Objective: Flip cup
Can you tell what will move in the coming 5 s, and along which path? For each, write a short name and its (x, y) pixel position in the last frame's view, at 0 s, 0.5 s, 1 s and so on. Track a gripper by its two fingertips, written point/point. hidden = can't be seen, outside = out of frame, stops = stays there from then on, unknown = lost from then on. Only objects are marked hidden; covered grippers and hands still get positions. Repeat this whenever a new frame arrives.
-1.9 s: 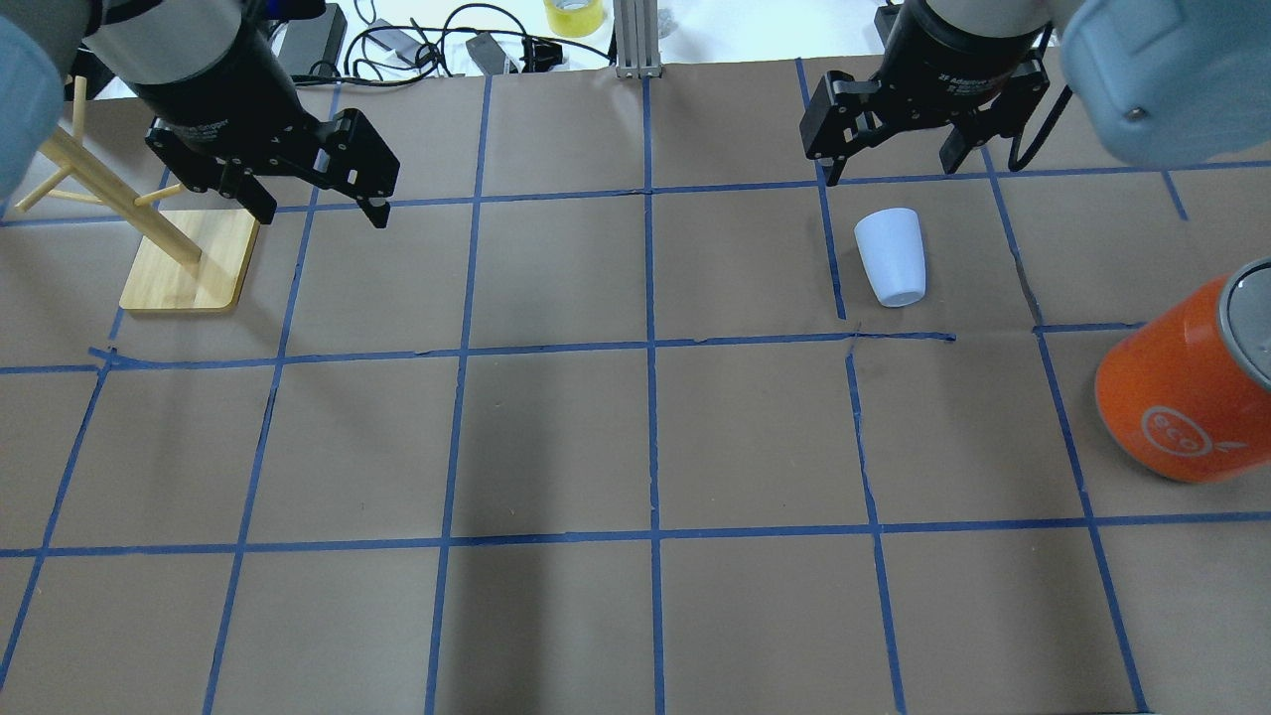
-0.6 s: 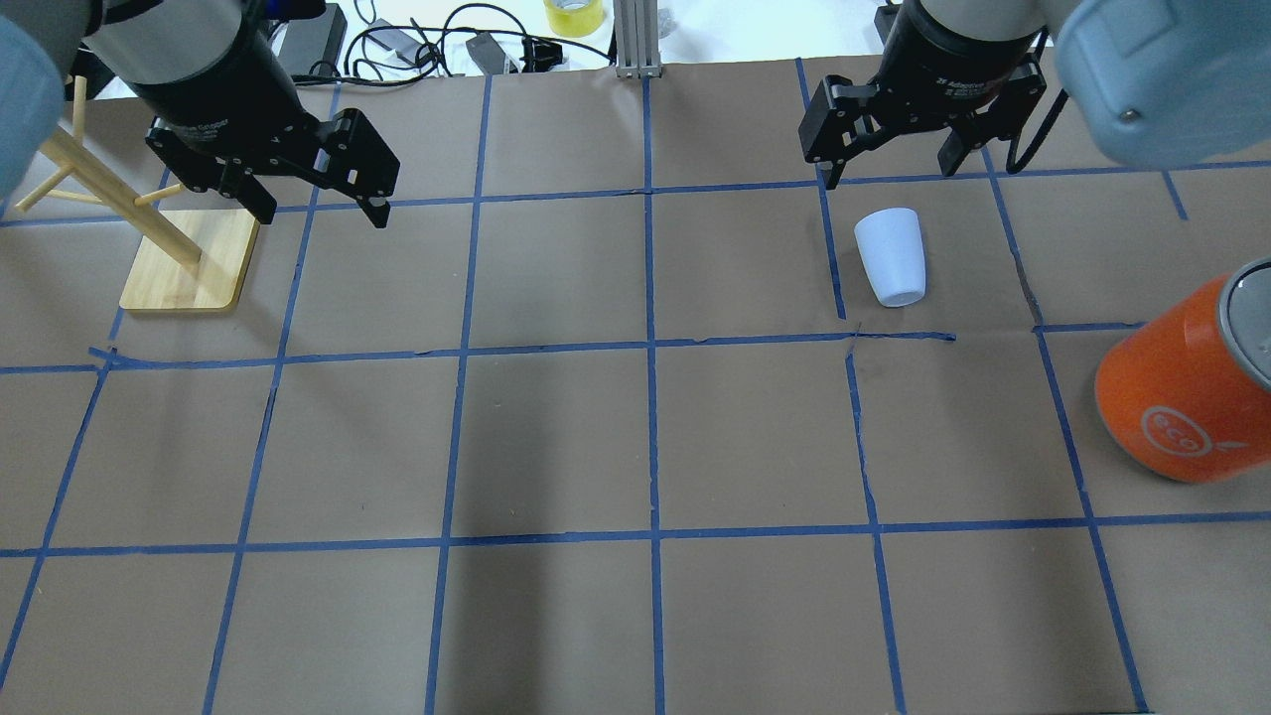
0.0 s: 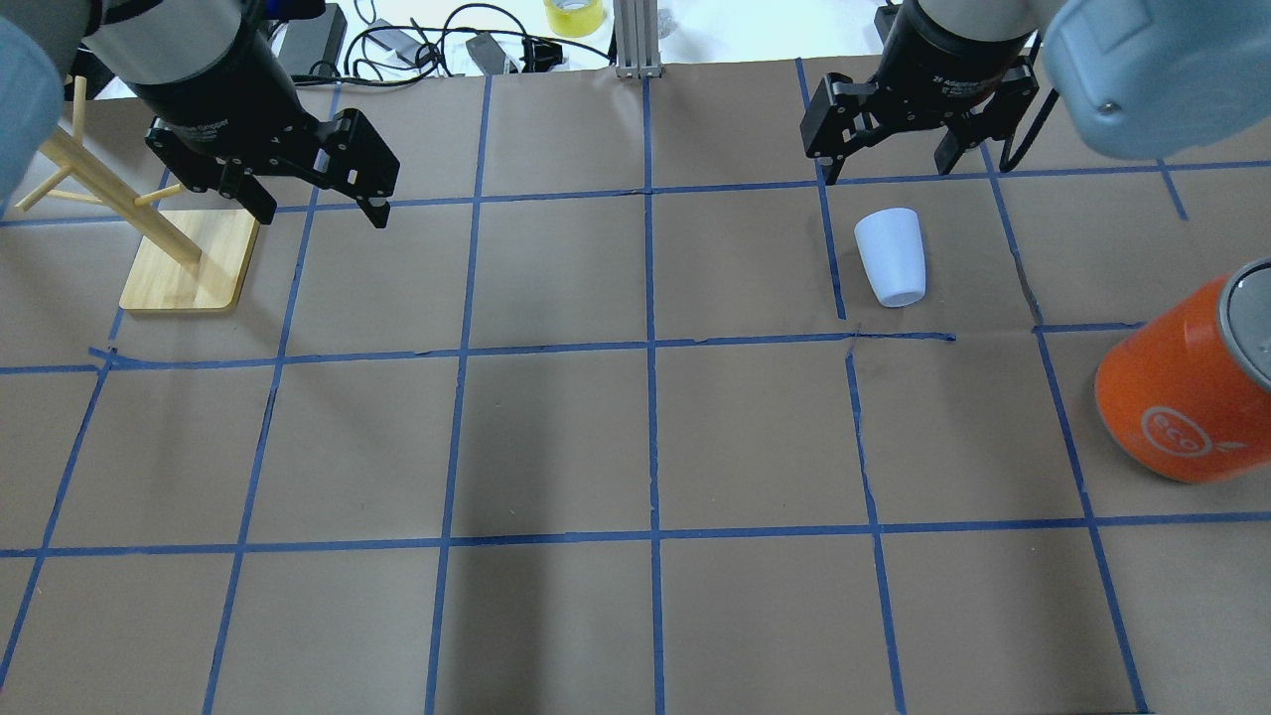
pale blue cup: (892, 256) (892, 256) (892, 256) (889, 254) (876, 243) (835, 235) (705, 242) (630, 269) (614, 289) (610, 301) (606, 306)
robot's right gripper: (836, 169)/(937, 162) (876, 185)/(960, 185) (864, 221)/(934, 219) (861, 258)/(924, 254) (866, 259)/(921, 256) (804, 245)/(855, 232) (678, 261)/(717, 225) (612, 301)/(628, 250) (613, 320)/(613, 267) (615, 335)/(614, 275) (616, 324)/(616, 259)

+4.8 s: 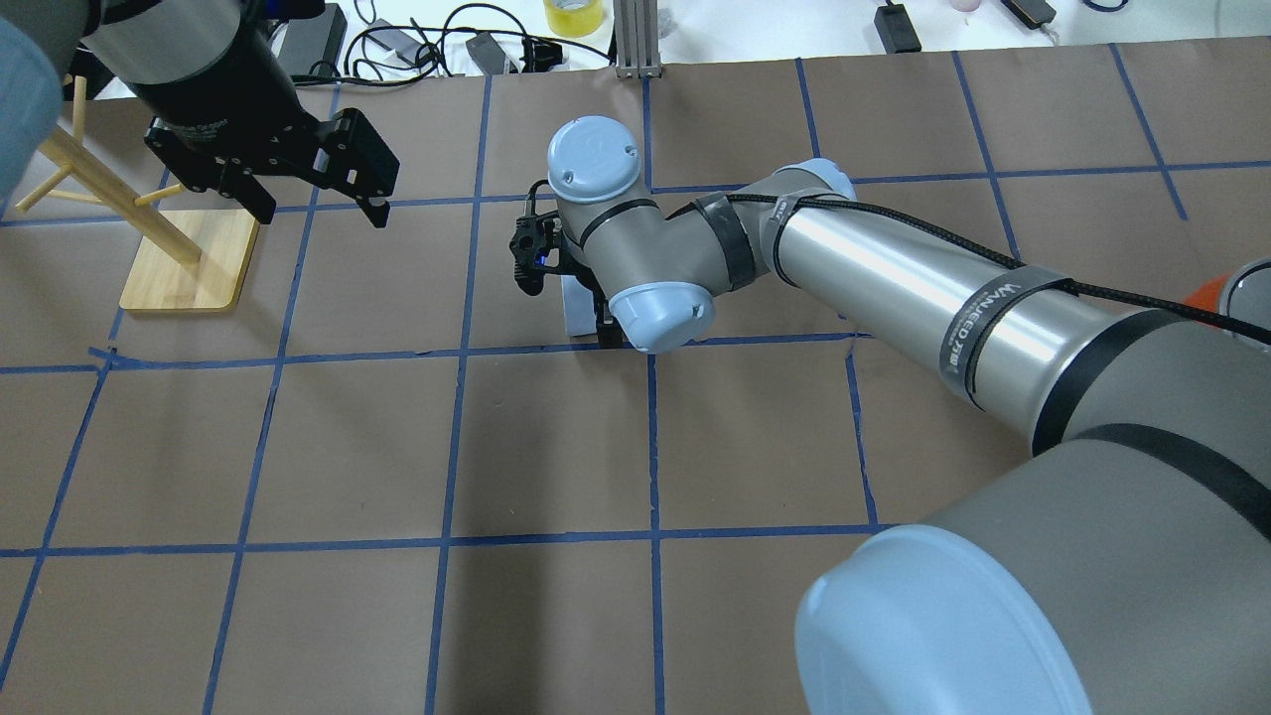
pale blue cup: (606, 306) (606, 306) (606, 306) (606, 306) (606, 306) (606, 306) (606, 302) (607, 297) (608, 289) (604, 267) (575, 224)
robot's left gripper: (277, 216)/(380, 218) (277, 216)/(379, 218) (322, 229)/(417, 222) (416, 265)/(483, 246) (490, 285)/(541, 258) (535, 302)/(578, 267) (569, 308)/(609, 268) (597, 293)/(617, 265) (611, 261)/(613, 258) (600, 205)/(601, 202) (553, 200)/(556, 197)
robot's right gripper: (615, 333)/(614, 271) (625, 307)/(628, 232) (655, 299)/(673, 208) (735, 247)/(781, 159) (854, 190)/(949, 129) (861, 168)/(979, 150) (854, 164)/(970, 161) (869, 177)/(981, 178) stops

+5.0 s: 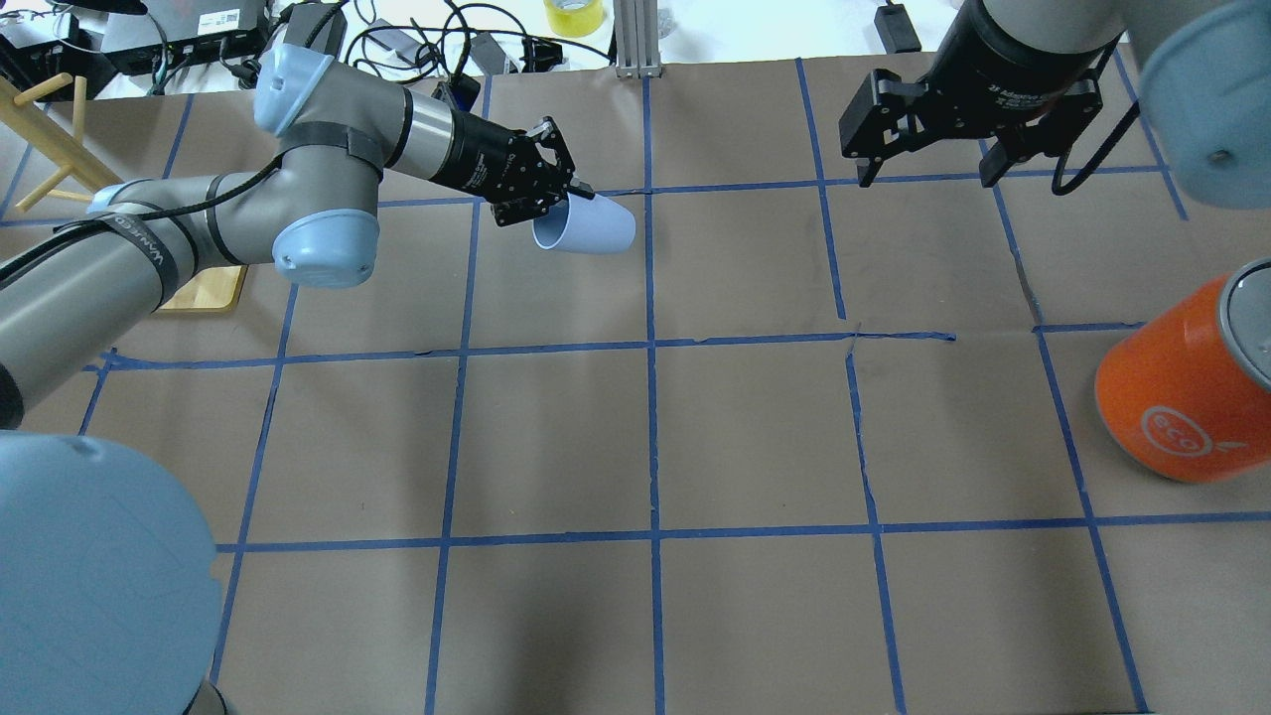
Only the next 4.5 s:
pale blue cup: (584, 224) (485, 223) (387, 221) (343, 219) (357, 225) stops
robot's left gripper: (559, 199)/(562, 196) (478, 220)/(481, 219) (388, 216)/(392, 217) (365, 214)/(369, 215) (380, 222)/(383, 223) (367, 215)/(403, 224) (330, 192)/(401, 210) (331, 202)/(428, 214) (274, 217)/(384, 227) (267, 222)/(374, 228)

